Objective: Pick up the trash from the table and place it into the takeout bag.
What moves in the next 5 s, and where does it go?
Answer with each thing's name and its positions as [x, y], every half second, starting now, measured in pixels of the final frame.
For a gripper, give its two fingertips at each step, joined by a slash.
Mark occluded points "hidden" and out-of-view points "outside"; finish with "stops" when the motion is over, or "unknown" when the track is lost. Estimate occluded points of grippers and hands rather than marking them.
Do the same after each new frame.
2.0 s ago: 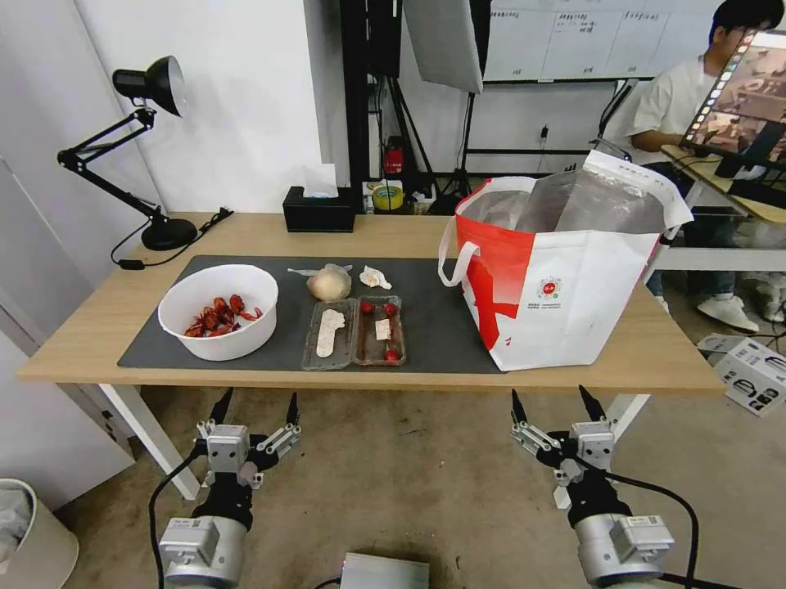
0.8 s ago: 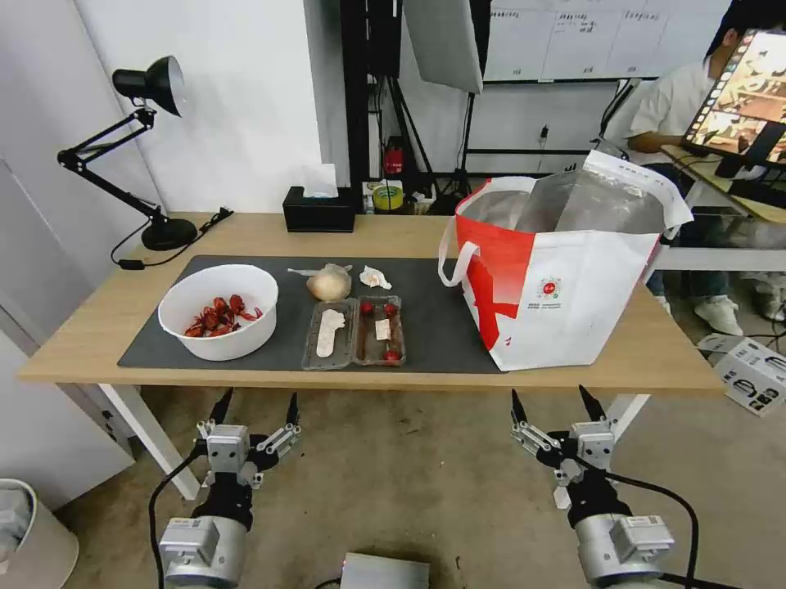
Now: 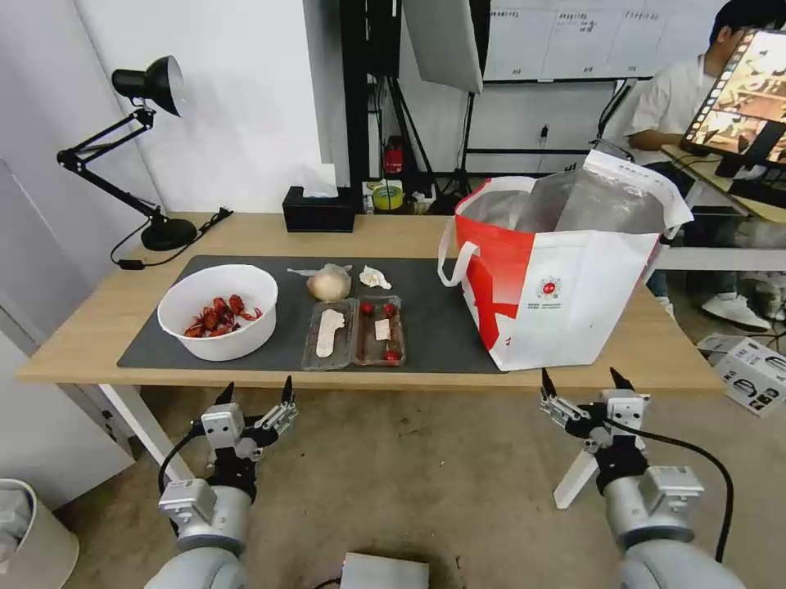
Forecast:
robot's left gripper: [231, 387]/[291, 379] [232, 390]/[291, 386] [254, 395]/[310, 390] [314, 403]/[350, 376] [328, 388]/[348, 352] [346, 382]/[365, 347] [343, 373]/[361, 338] [332, 365]/[350, 330] [326, 354]/[345, 320] [317, 349]/[338, 316] [323, 340]/[344, 308]
robot's right gripper: [611, 375]/[543, 375] [591, 372]/[528, 371] [580, 373]/[519, 373] [576, 371]/[514, 372] [557, 368]/[498, 371] [570, 369]/[509, 373] [574, 369]/[513, 373] [575, 370]/[513, 374] [573, 372]/[512, 376] stops

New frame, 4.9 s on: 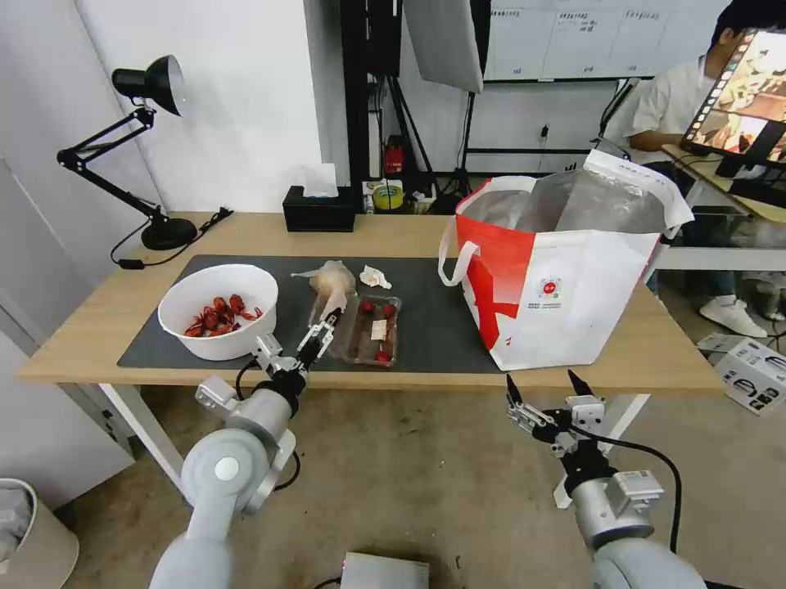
clear plastic clamshell box: [354, 323] [371, 326] stops
robot's left gripper: [319, 341]/[341, 309] [342, 334]/[362, 305] [366, 341]/[374, 330] [368, 341]/[368, 341] [371, 349]/[371, 349] [372, 348]/[372, 348] [369, 345]/[369, 345] stops
robot's right gripper: [570, 375]/[509, 379] [570, 376]/[509, 380] [571, 375]/[509, 379] [550, 359]/[492, 364] [505, 351]/[460, 349] [468, 344]/[433, 336] [446, 328]/[413, 316] [421, 328]/[389, 315] [406, 331]/[383, 321] [400, 333]/[385, 327] [392, 330]/[391, 330]

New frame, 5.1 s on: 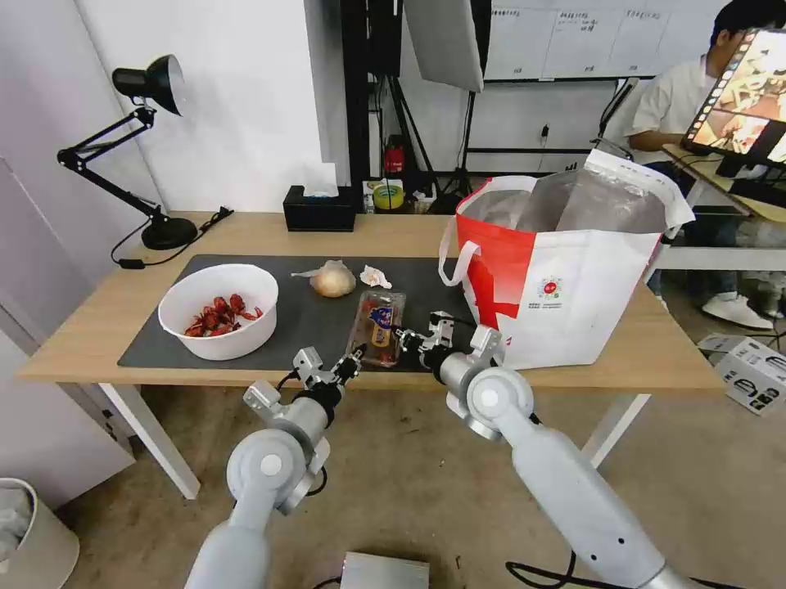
clear plastic clamshell box: [376, 329] [377, 325] [378, 321] [401, 284] [440, 226] [478, 168] [536, 154] [564, 180] hidden hidden hidden
robot's left gripper: [365, 346]/[365, 346] [343, 336]/[354, 325] [281, 349]/[319, 336] [261, 364]/[310, 363] [252, 379]/[302, 380] [254, 383]/[304, 383] [260, 387]/[310, 388] [265, 389]/[315, 391] [269, 389]/[318, 391] [270, 387]/[320, 389] [270, 380]/[320, 382]
robot's right gripper: [392, 330]/[392, 330] [391, 331]/[391, 331] [393, 321]/[393, 321] [387, 292]/[387, 292] [392, 198]/[392, 198] [480, 150]/[479, 149] [568, 152]/[568, 152] [588, 184]/[588, 184] [594, 204]/[588, 188] [557, 198]/[542, 164] [480, 255]/[437, 263]

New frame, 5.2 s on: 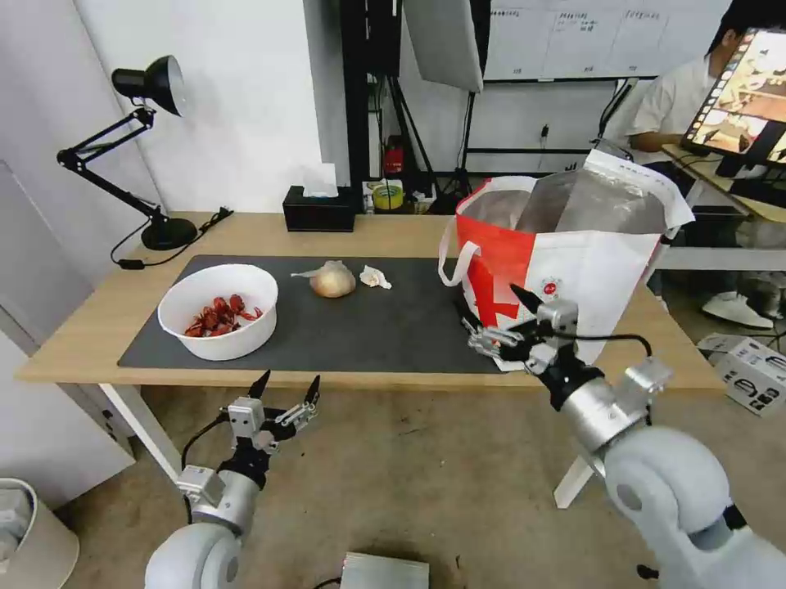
robot's left gripper: [268, 374]/[319, 378] [253, 373]/[307, 377] [248, 379]/[303, 383] [244, 382]/[299, 386] [244, 382]/[300, 387] [245, 382]/[300, 386] [241, 382]/[297, 386] [239, 381]/[295, 385] stops
robot's right gripper: [508, 287]/[455, 304] [555, 336]/[495, 349] [564, 378]/[504, 385] [557, 407]/[499, 413] [518, 392]/[463, 400] [450, 350]/[404, 354] [424, 289]/[380, 291] [414, 270]/[372, 272] [400, 265]/[361, 270] [395, 270]/[361, 275] [384, 274]/[361, 279]

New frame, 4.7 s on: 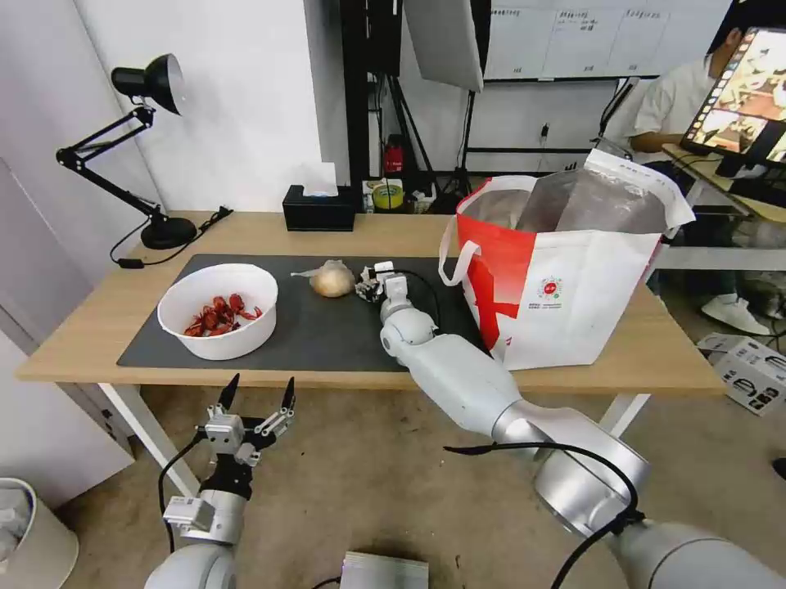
crumpled white tissue: [375, 277] [375, 274] [375, 274] [358, 261] [338, 221] [418, 140] [571, 146] hidden hidden hidden hidden
robot's left gripper: [237, 378]/[293, 380] [237, 378]/[294, 381] [237, 380]/[294, 382] [235, 381]/[292, 384] [235, 383]/[292, 385] [237, 384]/[294, 387] [244, 389]/[300, 392] stops
robot's right gripper: [392, 272]/[361, 277] [380, 274]/[363, 278] [372, 278]/[372, 278] [363, 270]/[362, 270] [331, 218]/[331, 218] [424, 149]/[423, 149] [569, 155]/[568, 155] [572, 184]/[559, 179] [578, 190]/[535, 173] [492, 151]/[441, 142] [507, 247]/[450, 266]

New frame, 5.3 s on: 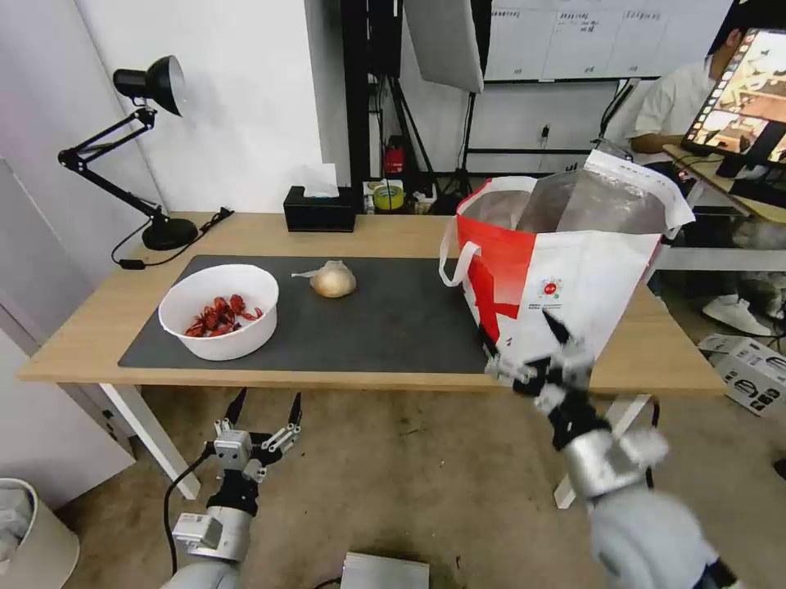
bun in knotted plastic bag: [332, 280] [332, 280] [332, 280] [332, 280] [332, 280] [332, 280] [331, 279] [331, 276] [332, 274] [330, 271] [349, 250]
robot's right gripper: [542, 314]/[481, 328] [546, 398]/[485, 406] [549, 403]/[490, 408] [484, 350]/[434, 361] [412, 283]/[370, 291] [369, 271]/[332, 279] [355, 269]/[318, 278] [353, 273]/[322, 282] [342, 282]/[333, 285] [337, 277]/[335, 277] [357, 258]/[355, 258]

